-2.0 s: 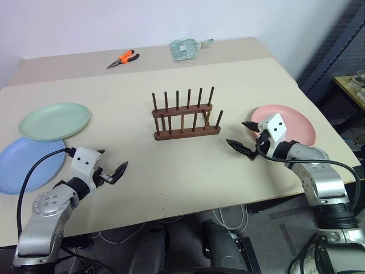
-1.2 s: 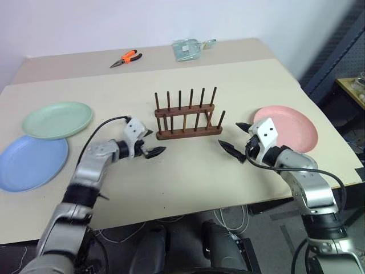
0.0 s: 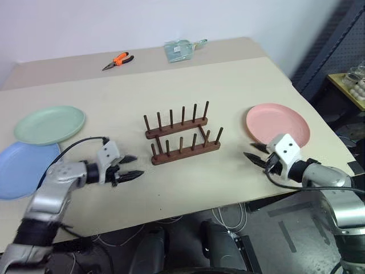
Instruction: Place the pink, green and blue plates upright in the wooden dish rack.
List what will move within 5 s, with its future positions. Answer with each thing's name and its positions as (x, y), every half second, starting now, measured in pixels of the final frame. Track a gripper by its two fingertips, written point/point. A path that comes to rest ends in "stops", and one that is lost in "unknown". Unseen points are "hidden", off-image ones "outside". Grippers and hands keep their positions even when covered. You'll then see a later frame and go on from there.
wooden dish rack: (182, 136) (191, 130) (187, 118) (186, 118) stops
pink plate: (278, 126) (287, 131) (283, 131) (270, 100) (255, 62) (216, 67) (216, 95) (213, 96) (218, 95) stops
green plate: (50, 125) (63, 120) (59, 123) (58, 123) (57, 122) (56, 123) (56, 122) (55, 123) (60, 119) (99, 95) (138, 71)
blue plate: (24, 168) (36, 160) (33, 164) (31, 164) (31, 163) (30, 164) (31, 164) (29, 165) (33, 160) (31, 161) (29, 162)
left gripper: (137, 158)/(144, 172) (176, 155)/(180, 160) (165, 143)/(170, 146) (170, 146)/(175, 150) (175, 144)/(179, 148) (172, 143)/(176, 147) (169, 144)/(177, 150) (59, 108)/(79, 94) (50, 129)/(52, 134) (81, 108)/(84, 110) (111, 88)/(116, 86)
right gripper: (250, 144)/(243, 152) (220, 146)/(217, 148) (241, 128)/(230, 139) (258, 100)/(242, 110) (254, 73)/(241, 75) (220, 63)/(214, 63) (220, 68)/(216, 68) (229, 40)/(205, 73) (183, 83)/(169, 118) (175, 91)/(166, 111) (168, 98)/(163, 104)

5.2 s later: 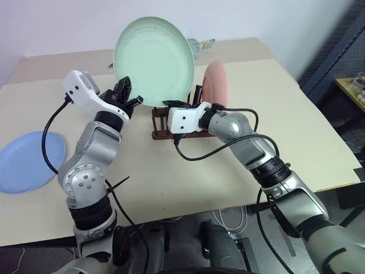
green plate: (154, 62) (168, 68) (188, 70) (185, 77) (185, 85) (185, 96) (188, 96) (188, 96) (187, 96) stops
blue plate: (29, 163) (28, 163) (26, 164) (27, 164) (27, 164) (27, 164) (29, 162) (39, 154) (67, 128) (105, 92) (125, 77)
left gripper: (123, 79)/(128, 77) (126, 101)/(138, 102) (122, 128)/(145, 136) (134, 138)/(156, 148) (135, 139)/(157, 149) (133, 139)/(156, 148) (47, 157)/(59, 163) (20, 175)/(23, 180) (43, 151)/(46, 152) (72, 112)/(76, 109) (81, 106)/(95, 100)
right gripper: (165, 101)/(162, 102) (172, 96)/(169, 97) (184, 90)/(180, 90) (184, 95)/(181, 95) (190, 88)/(181, 97) (198, 77)/(182, 98) (169, 75)/(158, 113) (151, 92)/(145, 131) (145, 100)/(141, 128) (134, 113)/(130, 121) (131, 109)/(128, 110)

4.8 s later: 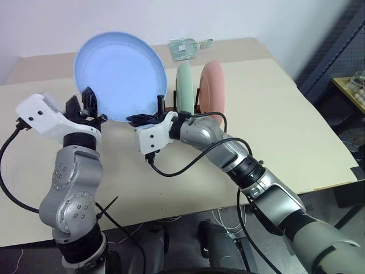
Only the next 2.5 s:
blue plate: (120, 77) (133, 76) (148, 79) (154, 95) (153, 98) (158, 98)
left gripper: (75, 95)/(88, 86) (89, 122)/(105, 120) (102, 143)/(120, 145) (116, 144)/(134, 149) (119, 143)/(137, 148) (121, 142)/(139, 147)
right gripper: (129, 118)/(126, 119) (134, 97)/(130, 97) (143, 80)/(139, 81) (147, 72)/(143, 72) (151, 52)/(129, 63) (191, 46)/(172, 70)

